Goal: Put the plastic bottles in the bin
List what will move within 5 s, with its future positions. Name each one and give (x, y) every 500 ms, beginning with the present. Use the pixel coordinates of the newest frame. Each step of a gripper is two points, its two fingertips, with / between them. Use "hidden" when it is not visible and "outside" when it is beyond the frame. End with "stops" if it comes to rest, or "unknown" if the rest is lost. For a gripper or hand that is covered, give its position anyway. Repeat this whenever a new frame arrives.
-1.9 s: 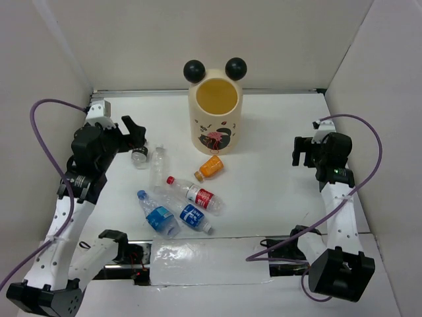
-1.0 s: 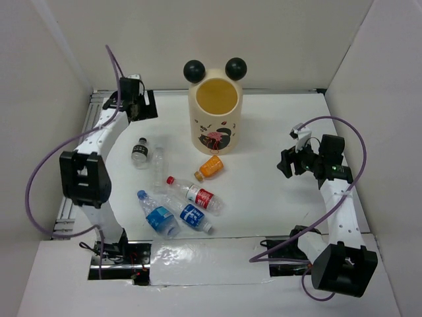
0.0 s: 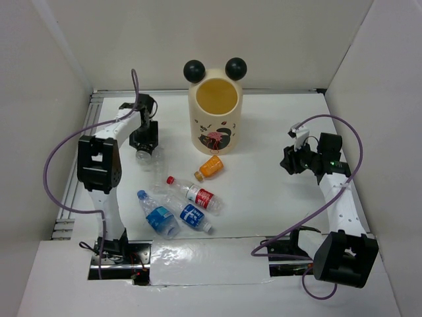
small bottle with black label: (144, 150) (186, 83) (221, 100) hidden hidden hidden hidden hidden hidden hidden hidden
small orange bottle: (209, 168) (209, 168) (209, 168) (209, 168) (209, 168) (209, 168) (209, 168) hidden (206, 148) (214, 113) (215, 99)
robot's left gripper: (138, 148)/(153, 148) (185, 75)/(201, 83) (213, 91)/(229, 102) (215, 77)/(232, 86) (214, 76)/(237, 88) (170, 88)/(200, 95) (137, 161)/(161, 159) (132, 167)/(156, 163) (138, 172)/(161, 169) (148, 167)/(169, 166) (157, 155)/(177, 160)
robot's right gripper: (281, 163)/(288, 159) (279, 164)/(279, 164) (277, 166)/(278, 165) (273, 173)/(279, 164) (270, 180)/(278, 165) (248, 185)/(246, 162) (220, 182)/(209, 164) (210, 182)/(199, 169) (210, 179)/(204, 171) (197, 118)/(196, 103) (202, 107)/(203, 86)

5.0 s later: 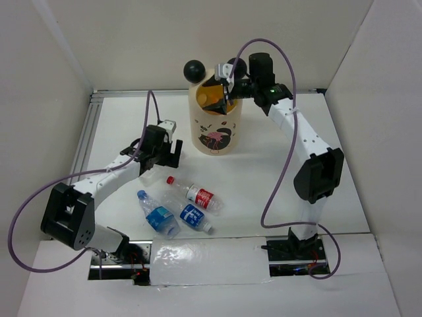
clear unlabelled bottle: (161, 168) (163, 167) (165, 159) (184, 108) (221, 88) (224, 79) hidden hidden hidden hidden hidden
bottle with red label and red cap: (196, 194) (196, 194) (196, 194) (196, 194) (196, 194) (196, 194) (196, 194) (196, 194) (196, 194) (200, 194) (195, 139)
robot's left gripper: (157, 155)/(177, 160) (155, 156)/(174, 163) (153, 156)/(168, 161) (185, 89)/(201, 98) (220, 74)/(236, 85) (219, 66)/(238, 76) (217, 57)/(241, 72) (139, 143)/(162, 141) (133, 203)/(152, 190) (139, 218)/(156, 204) (146, 220)/(163, 206)
robot's right gripper: (202, 108)/(203, 86) (216, 108)/(217, 78) (247, 126)/(251, 106) (261, 162)/(263, 159) (265, 165)/(267, 161) (265, 175)/(271, 155) (250, 174)/(252, 160) (200, 197)/(203, 181) (177, 190)/(186, 174) (185, 191)/(188, 185) (176, 144)/(176, 136)

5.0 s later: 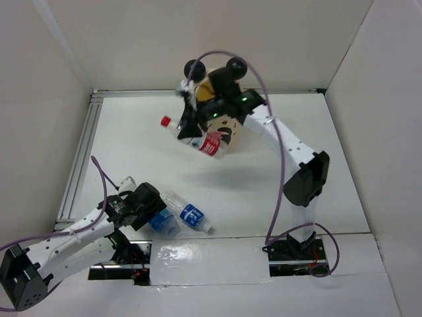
bottle with red label and red cap: (195, 137) (214, 89) (212, 87) hidden (228, 110) stops
bottle with light blue label and blue cap: (159, 215) (158, 217) (155, 218) (154, 218) (154, 217) (166, 190) (194, 104) (216, 75) (228, 81) (225, 94) (218, 105)
robot's left gripper: (146, 220)/(163, 206) (145, 223)/(163, 209) (145, 223)/(163, 210) (144, 222)/(162, 209) (141, 220)/(160, 209) (154, 198)/(157, 197) (191, 99)/(194, 99) (219, 67)/(222, 68) (215, 72)/(237, 81) (210, 66)/(235, 76) (192, 86)/(216, 93)
robot's right gripper: (178, 137)/(178, 129) (200, 92)/(197, 78) (199, 95)/(196, 82) (201, 106)/(194, 78) (233, 108)/(230, 79) (243, 122)/(243, 97) (249, 158)/(249, 157) (257, 168)/(259, 162) (255, 177)/(260, 156) (245, 183)/(245, 167) (238, 181)/(238, 165)

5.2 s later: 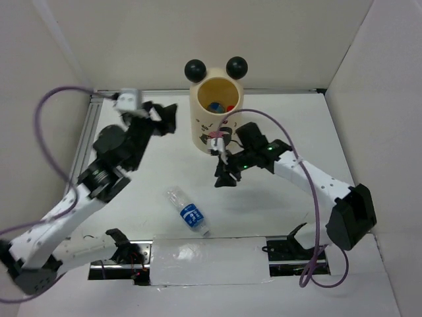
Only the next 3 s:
bottle with dark blue label and white cap: (188, 211) (185, 208) (184, 203) (196, 138) (209, 90) (216, 88) (214, 108)
robot's left gripper: (153, 102)/(176, 104) (122, 170)/(141, 166) (119, 174)/(139, 170) (125, 169)/(140, 171) (143, 166)/(157, 172) (152, 166)/(166, 172) (161, 165)/(177, 171)
robot's right gripper: (215, 184)/(216, 175) (169, 208)/(177, 192) (174, 207)/(181, 194) (171, 146)/(173, 137) (190, 100)/(186, 86) (207, 97)/(202, 73) (215, 100)/(210, 75)

